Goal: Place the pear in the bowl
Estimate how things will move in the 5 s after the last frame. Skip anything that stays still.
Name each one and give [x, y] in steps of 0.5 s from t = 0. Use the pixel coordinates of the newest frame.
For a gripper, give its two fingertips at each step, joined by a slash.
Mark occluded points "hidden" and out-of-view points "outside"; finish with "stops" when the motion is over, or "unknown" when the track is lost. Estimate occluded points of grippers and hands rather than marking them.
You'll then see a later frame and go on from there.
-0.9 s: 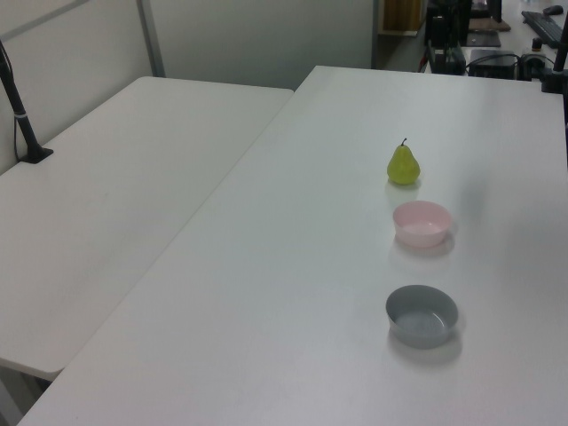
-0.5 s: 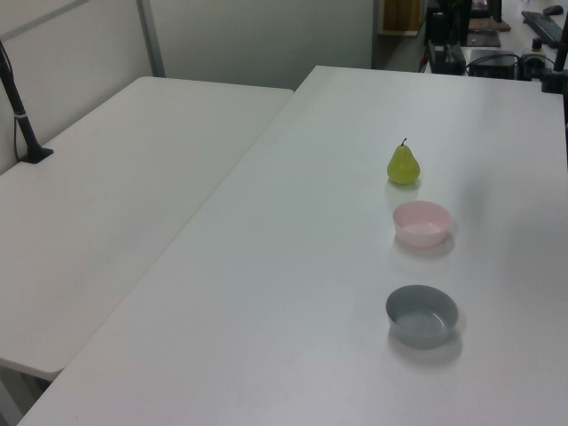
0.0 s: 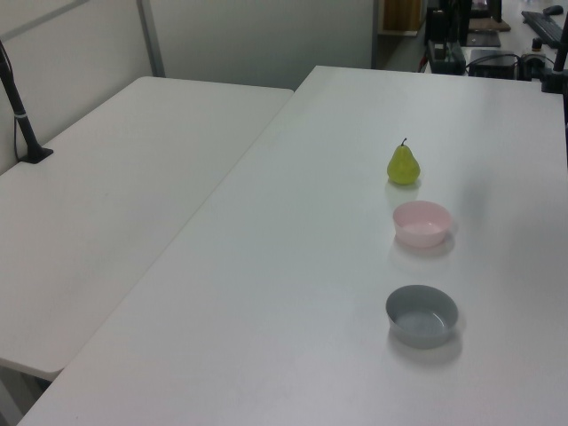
green pear: [403, 166] [403, 166] [403, 166] [403, 166] [403, 166] [403, 166] [403, 166] [402, 144] [402, 119] [412, 138] [428, 179]
gripper: [453, 42]/[441, 59] [448, 49]/[438, 65] [442, 55]/[432, 70] [437, 63]/[428, 79] [417, 103]/[410, 121] [406, 139]/[401, 159] [409, 162]/[408, 183] [408, 158]/[407, 176] [411, 101]/[409, 118] [413, 136]/[420, 156] [428, 177]/[439, 198]

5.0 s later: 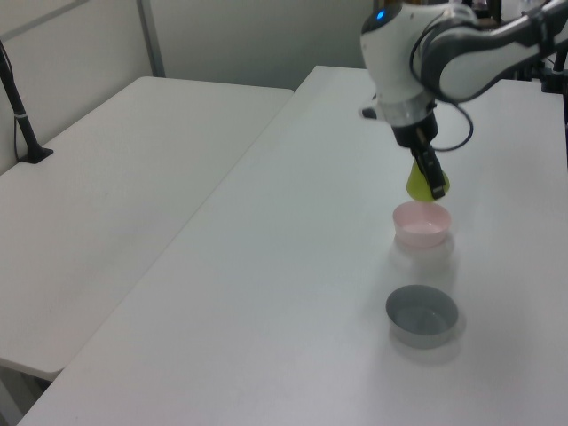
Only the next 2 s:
green pear: [428, 178] [425, 202] [423, 211] stops
gripper: [428, 175]/[439, 196] [425, 198]/[435, 218] [423, 204]/[433, 224] [415, 194]/[427, 219] [407, 131]/[409, 155]

